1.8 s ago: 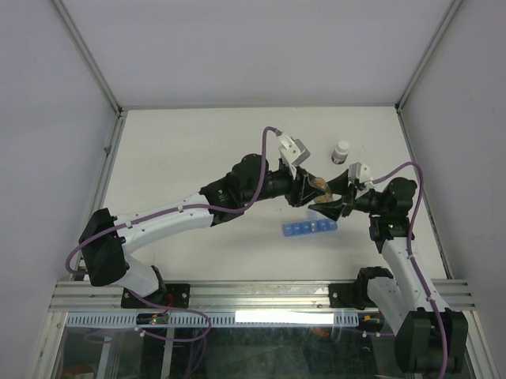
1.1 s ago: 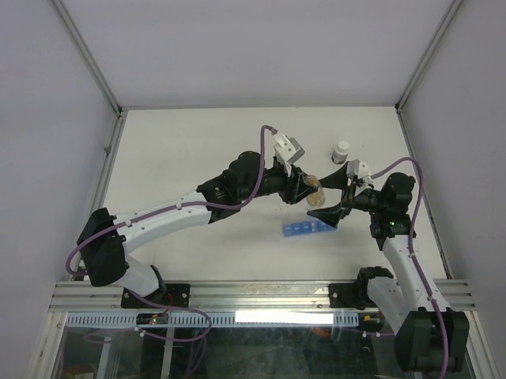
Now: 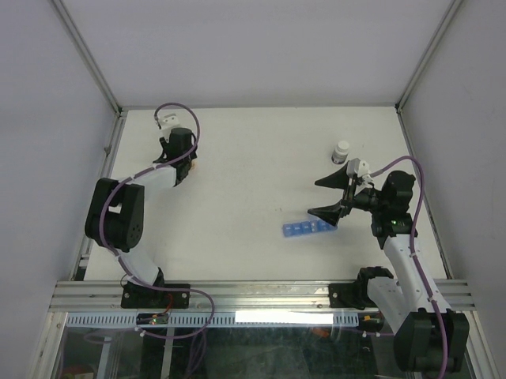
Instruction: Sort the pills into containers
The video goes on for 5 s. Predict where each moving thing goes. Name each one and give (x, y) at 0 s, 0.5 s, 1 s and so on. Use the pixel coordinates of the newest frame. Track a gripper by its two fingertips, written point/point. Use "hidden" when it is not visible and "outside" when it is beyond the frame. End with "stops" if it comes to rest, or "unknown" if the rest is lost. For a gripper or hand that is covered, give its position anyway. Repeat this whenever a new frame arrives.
robot's left gripper: (177, 153)/(187, 150) (173, 146)/(198, 136) (272, 196)/(282, 221) (293, 217)/(296, 243) (296, 211)/(301, 234) (298, 219)/(301, 236) (300, 223)/(301, 234) stops
robot's right gripper: (308, 209)/(315, 182) (309, 211)/(314, 183) (312, 211)/(315, 184) (314, 212)/(321, 190) (315, 204)/(328, 188) (316, 202)/(331, 190) (321, 199)/(323, 198) (314, 207)/(315, 207) (311, 212)/(312, 212) (315, 216)/(315, 216) (316, 222)/(316, 221)

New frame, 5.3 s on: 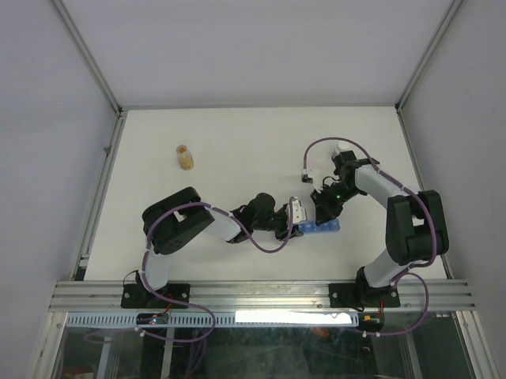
robot's left gripper: (302, 223)/(303, 234) (302, 223)/(303, 234) (302, 223)/(304, 236) (300, 217)/(304, 241) (290, 213)/(296, 237) (289, 219)/(292, 232) (287, 219)/(288, 222) (295, 220)/(295, 221) (298, 225)/(299, 226) stops
robot's right gripper: (316, 224)/(317, 223) (317, 229)/(317, 229) (318, 221)/(319, 220) (316, 220)/(321, 211) (316, 229)/(317, 214) (319, 235)/(321, 214) (322, 237)/(322, 216) (323, 238)/(321, 222) stops

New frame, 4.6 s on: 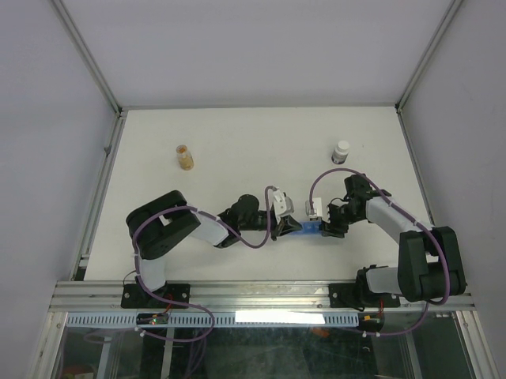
robot's left gripper: (302, 228)/(302, 228) (300, 230)/(300, 230) (302, 225)/(302, 226) (302, 228)/(302, 228) (304, 224)/(305, 224) (295, 219)/(295, 220) (293, 220)/(294, 221) (293, 225)/(294, 226) (293, 228)/(294, 229) (293, 228)/(294, 229) (300, 225)/(301, 225)

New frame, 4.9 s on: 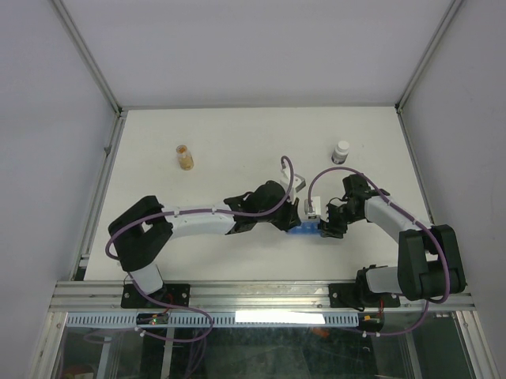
blue pill organizer: (312, 227) (312, 227) (312, 227) (312, 227) (312, 227) (312, 227) (312, 227) (312, 227) (318, 223) (337, 209) (356, 195)
robot's left gripper: (300, 223)/(300, 224) (297, 229)/(297, 230) (295, 219)/(297, 221) (263, 202)/(278, 216) (249, 192)/(262, 208) (243, 172)/(257, 187) (236, 171)/(252, 187) (229, 185)/(248, 196) (227, 189)/(247, 199) stops
robot's right gripper: (321, 235)/(321, 224) (321, 235)/(321, 224) (320, 237)/(321, 221) (318, 225)/(321, 208) (319, 214)/(326, 198) (343, 174)/(368, 154) (336, 185)/(355, 162) (313, 233)/(317, 210) (310, 230)/(312, 216) (324, 212)/(330, 204) (358, 189)/(372, 184)

